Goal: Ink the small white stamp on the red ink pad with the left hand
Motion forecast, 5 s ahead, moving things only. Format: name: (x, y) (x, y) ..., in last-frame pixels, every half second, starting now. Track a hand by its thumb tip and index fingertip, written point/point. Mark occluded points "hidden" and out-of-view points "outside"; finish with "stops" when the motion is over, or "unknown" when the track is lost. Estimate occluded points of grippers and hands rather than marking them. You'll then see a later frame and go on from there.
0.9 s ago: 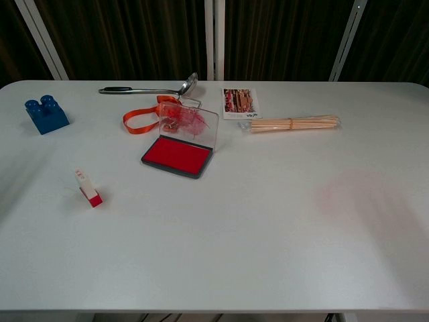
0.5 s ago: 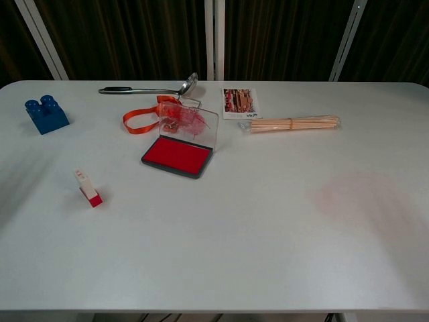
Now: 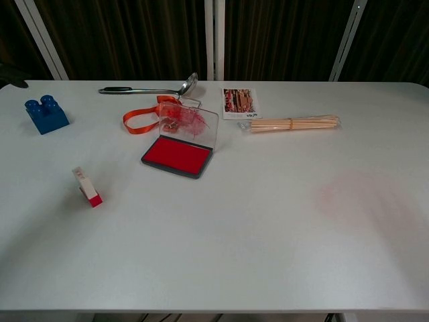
small white stamp with red base: (88, 188) (88, 188) (88, 188) (88, 188) (88, 188) (86, 188) (85, 186) (98, 168) (138, 130) (156, 130) (162, 140)
left robot hand: (0, 144)/(27, 87) (31, 187)/(92, 129) (52, 195)/(99, 156) (66, 197)/(102, 172) (76, 196)/(100, 182) (80, 196)/(94, 185) (83, 194)/(90, 184) (100, 175)/(105, 164) (141, 136)/(146, 125) (162, 137)/(167, 127) (166, 146)/(172, 135)

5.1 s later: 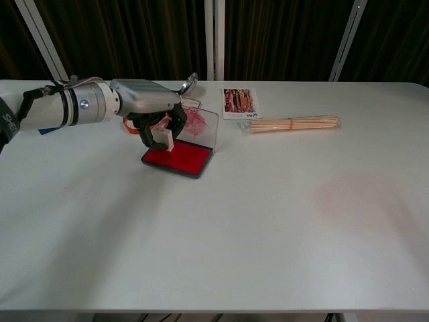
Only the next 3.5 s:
small white stamp with red base: (163, 142) (164, 143) (162, 125) (100, 144) (82, 167) (83, 176) stops
left robot hand: (167, 148)/(173, 137) (168, 150)/(174, 139) (167, 131)/(172, 120) (103, 150)/(108, 140) (86, 173)/(91, 162) (86, 182)/(91, 171) (85, 182)/(95, 172) (84, 180)/(99, 170)

